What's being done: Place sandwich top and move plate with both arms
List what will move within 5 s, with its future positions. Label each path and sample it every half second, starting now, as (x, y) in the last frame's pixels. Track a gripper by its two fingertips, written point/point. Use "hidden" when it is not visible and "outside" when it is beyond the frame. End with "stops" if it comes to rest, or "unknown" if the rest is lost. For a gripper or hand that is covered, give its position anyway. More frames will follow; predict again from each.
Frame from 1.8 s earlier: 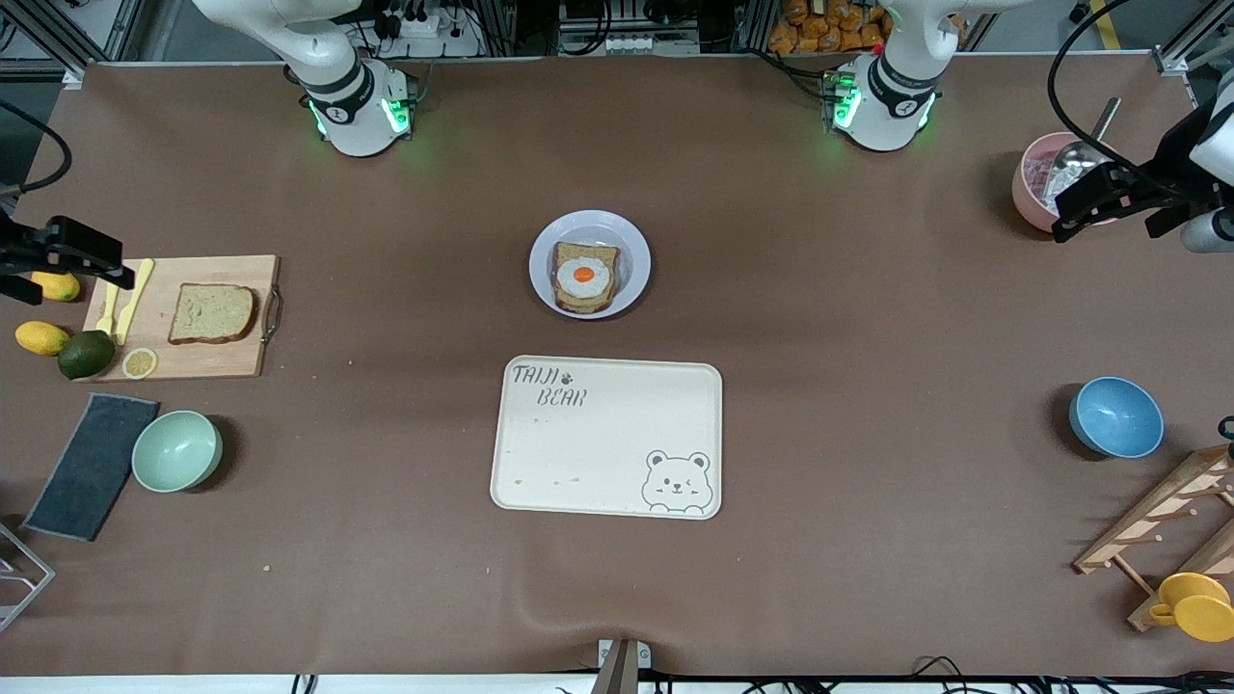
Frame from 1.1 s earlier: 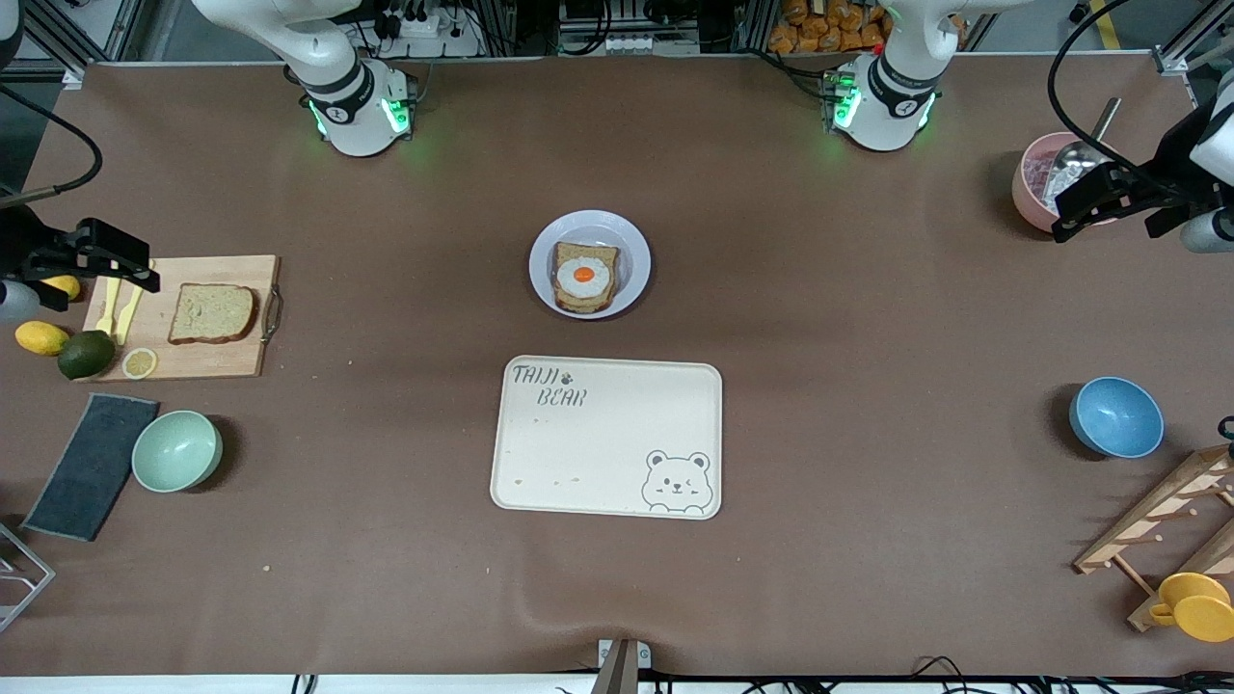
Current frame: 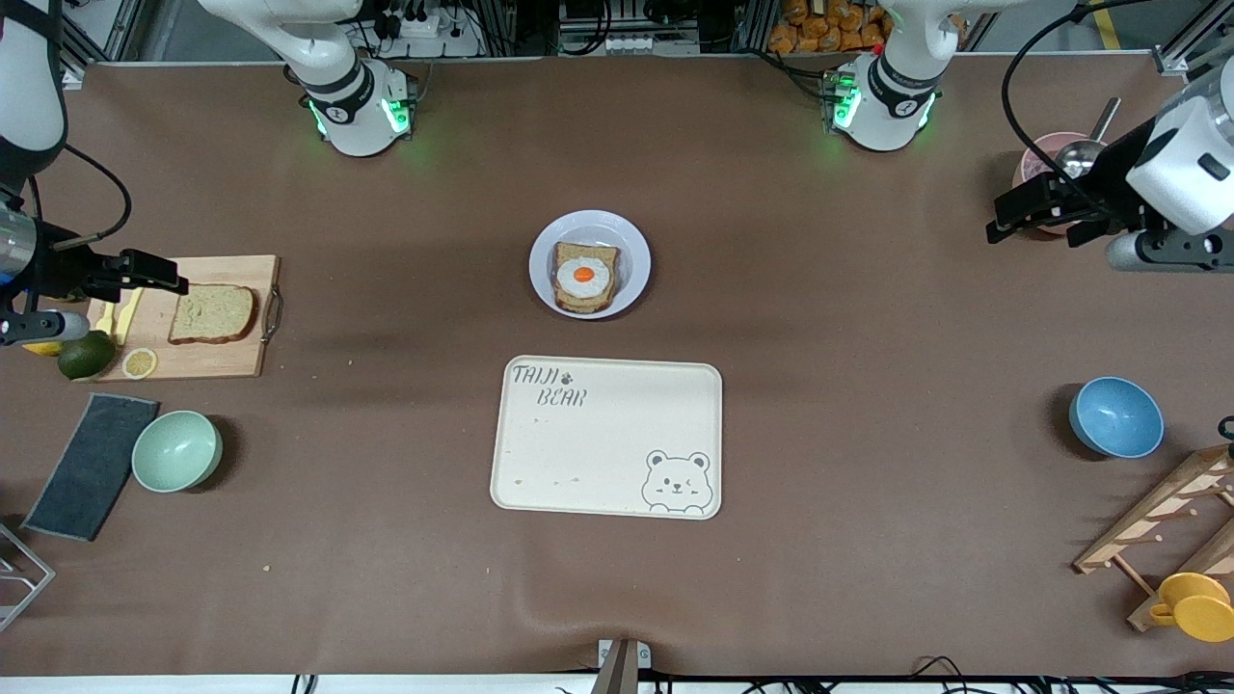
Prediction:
plain bread slice: (212, 312) (212, 312) (212, 312) (212, 312) (212, 312) (212, 312) (212, 312) (213, 312) (237, 310) (315, 306) (409, 303)
robot's left gripper: (992, 236)/(1065, 239) (999, 250)/(1073, 251) (1027, 238)/(1107, 236) stops
robot's right gripper: (121, 295)/(183, 288) (120, 316)/(177, 311) (128, 338)/(164, 331) (121, 359)/(149, 353) (116, 335)/(142, 330) (154, 316)/(174, 313) (170, 312)/(185, 310) (181, 312)/(183, 312) (196, 311)/(197, 310) (268, 304)/(270, 303) (366, 298)/(368, 298)

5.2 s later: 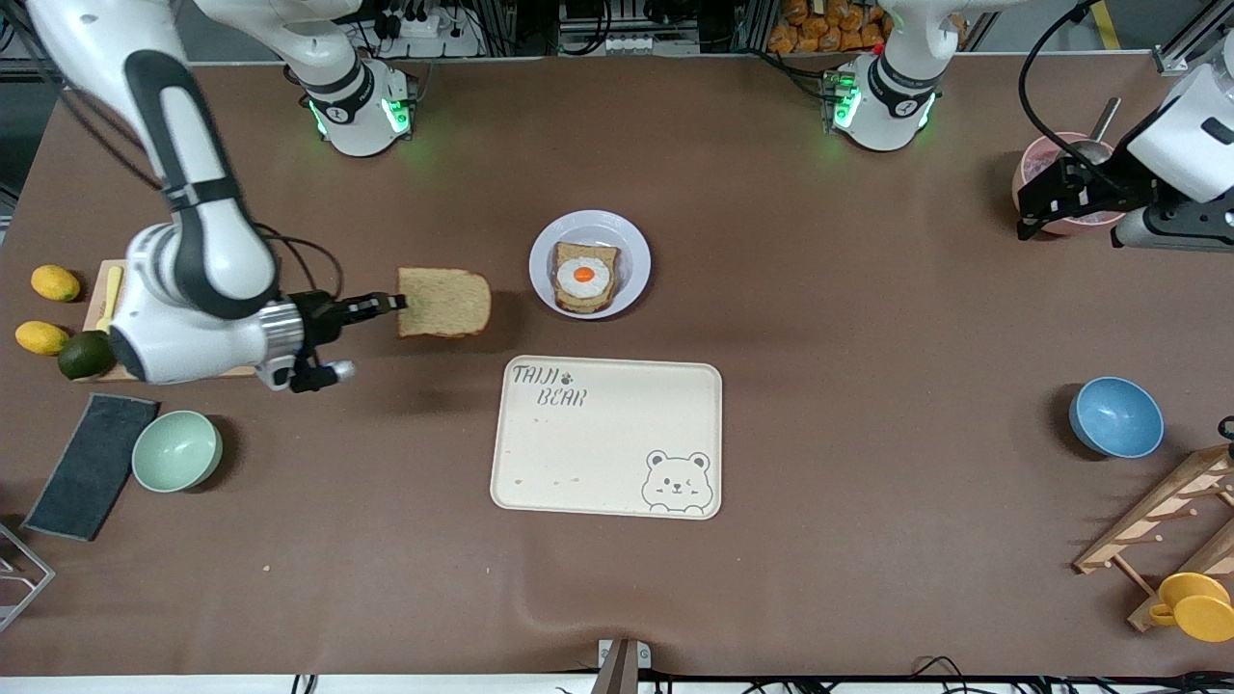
plain bread slice: (443, 303) (513, 290) (561, 279) (572, 272) (582, 264) stops
robot's left gripper: (1023, 234)/(1109, 240) (1031, 231)/(1117, 236) (1030, 230)/(1116, 236) (1028, 230)/(1114, 236) (1027, 230)/(1113, 236) (1011, 230)/(1096, 237) (922, 242)/(990, 259) (821, 252)/(870, 276) (784, 266)/(818, 296) (752, 281)/(781, 309) (683, 279)/(709, 303)
robot's right gripper: (405, 300)/(407, 299) (484, 290)/(486, 290) (531, 266)/(533, 266) (539, 257)/(541, 256) (540, 256)/(551, 252) (512, 279)/(552, 267) (422, 337)/(468, 323) (227, 369)/(274, 348) (112, 312)/(169, 285) (37, 207)/(116, 199) (38, 229)/(117, 221)

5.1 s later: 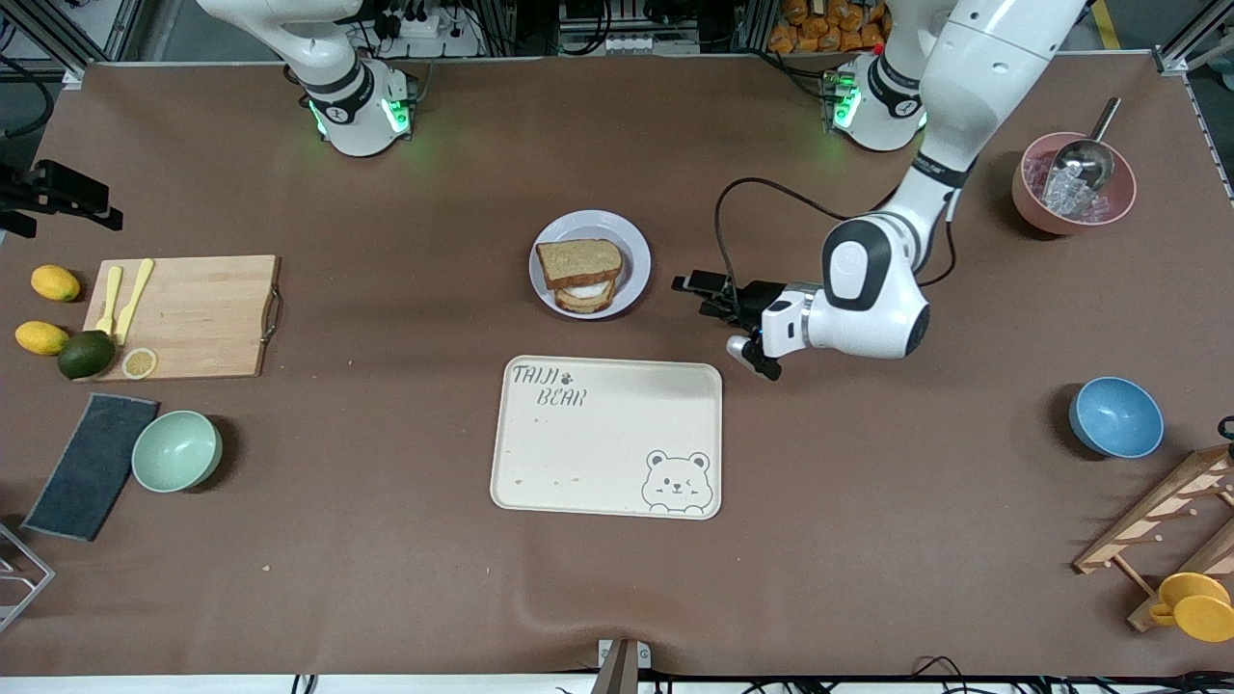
plain bread slice: (578, 262) (578, 262) (578, 262) (578, 262) (578, 262) (578, 260) (575, 251) (572, 255) (577, 273) (591, 296) (631, 341)
round white plate: (590, 264) (590, 264) (590, 264) (590, 264) (590, 264) (589, 264) (586, 262) (583, 269) (590, 285) (606, 306) (648, 349)
bread slice with fried egg: (584, 278) (584, 278) (584, 278) (584, 278) (584, 278) (584, 276) (582, 271) (580, 280) (589, 299) (607, 323) (654, 367)
robot's left gripper: (673, 284)/(698, 306) (647, 269)/(666, 291) (642, 258)/(661, 282) (634, 254)/(652, 277) (628, 253)/(645, 276) (624, 253)/(635, 270) (628, 262)/(629, 264) (626, 267)/(627, 268) (626, 276)/(627, 277) (647, 295)/(648, 296) (692, 334)/(693, 335)
robot's right gripper: (38, 229)/(118, 222) (37, 245)/(117, 237) (34, 248)/(111, 241) (34, 252)/(106, 246) (37, 253)/(108, 246) (42, 254)/(112, 247) (46, 255)/(116, 249) stops

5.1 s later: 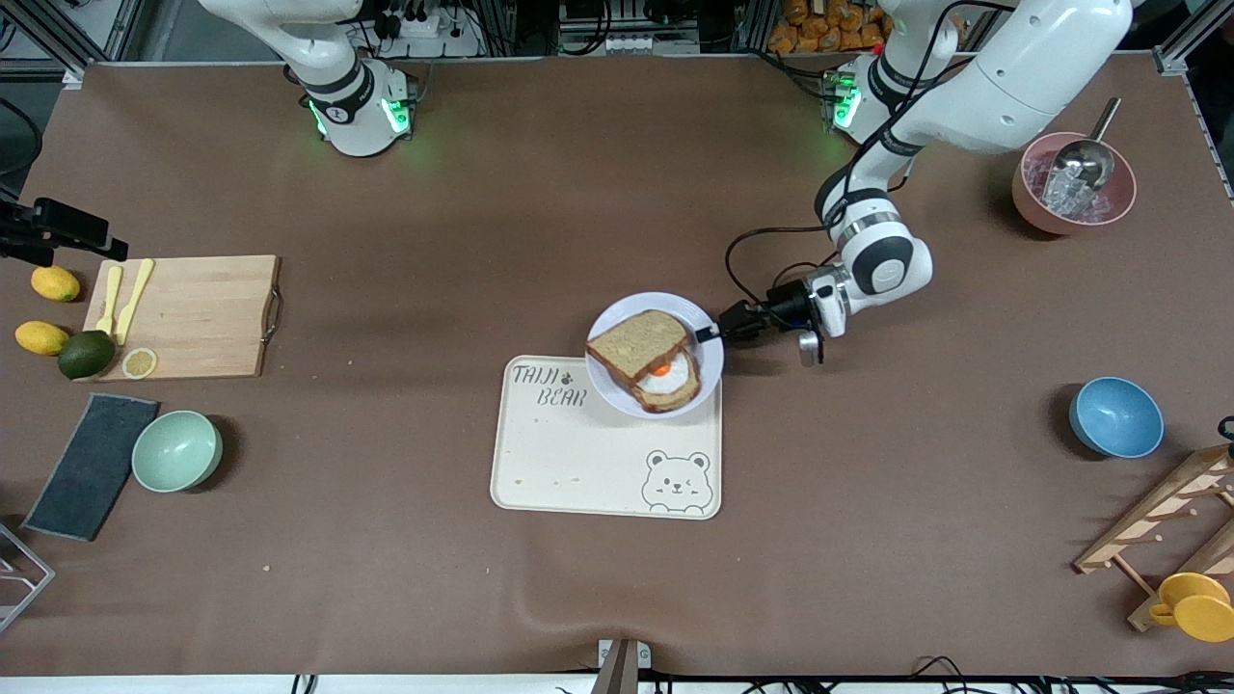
plain bread slice: (636, 347) (647, 382) (632, 405) (621, 421) stops
round white plate: (654, 355) (665, 388) (649, 410) (638, 425) (638, 428) (638, 430) stops
bread slice with fried egg: (659, 372) (674, 409) (660, 431) (650, 446) (649, 449) (648, 451) stops
robot's left gripper: (697, 338)/(697, 339) (709, 368)/(709, 369) (687, 394)/(688, 394) (677, 400)/(678, 400) (676, 402)/(677, 403) (677, 406)/(683, 409) (679, 403)/(689, 407) (714, 414)/(727, 412) (787, 439)/(808, 440) (884, 462)/(920, 471) (965, 463)/(1016, 478)

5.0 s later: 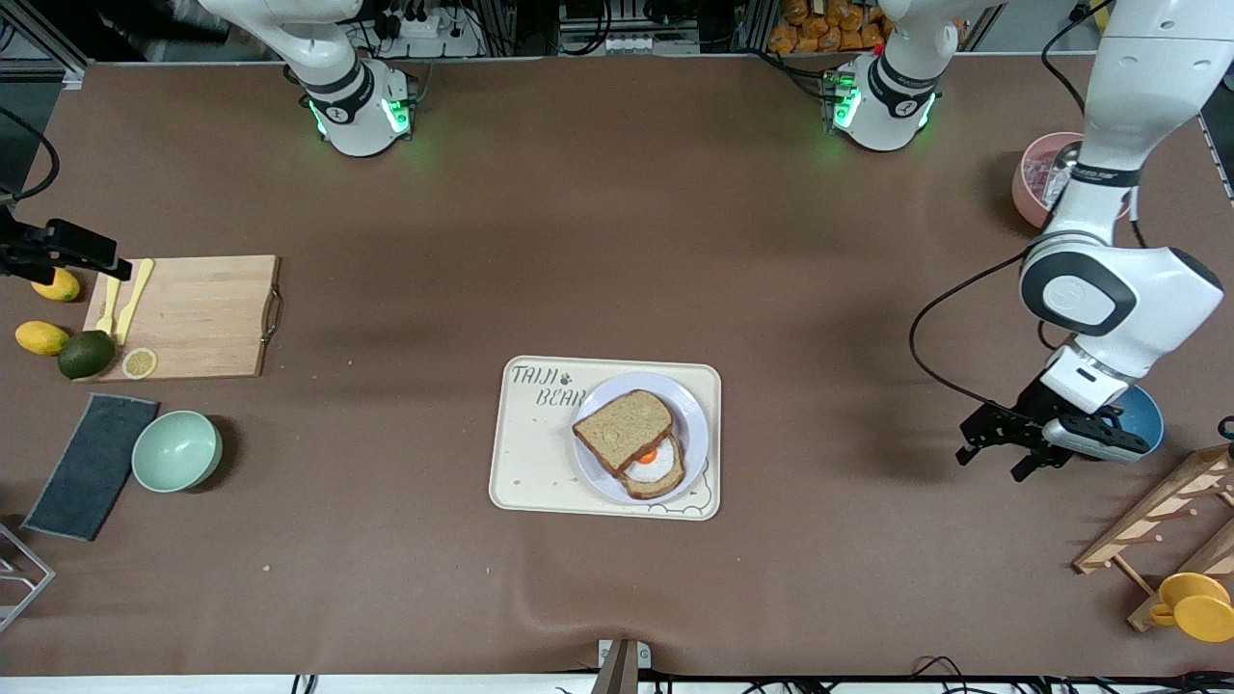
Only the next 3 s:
robot's left gripper: (962, 463)/(1012, 478) (1022, 435)/(1083, 449) (1026, 363)/(1093, 369) (993, 250)/(1071, 251) (1020, 236)/(1107, 239) stops
robot's right gripper: (56, 277)/(126, 273) (57, 277)/(128, 273) (58, 277)/(128, 273) (60, 277)/(130, 272) (78, 285)/(149, 278) stops

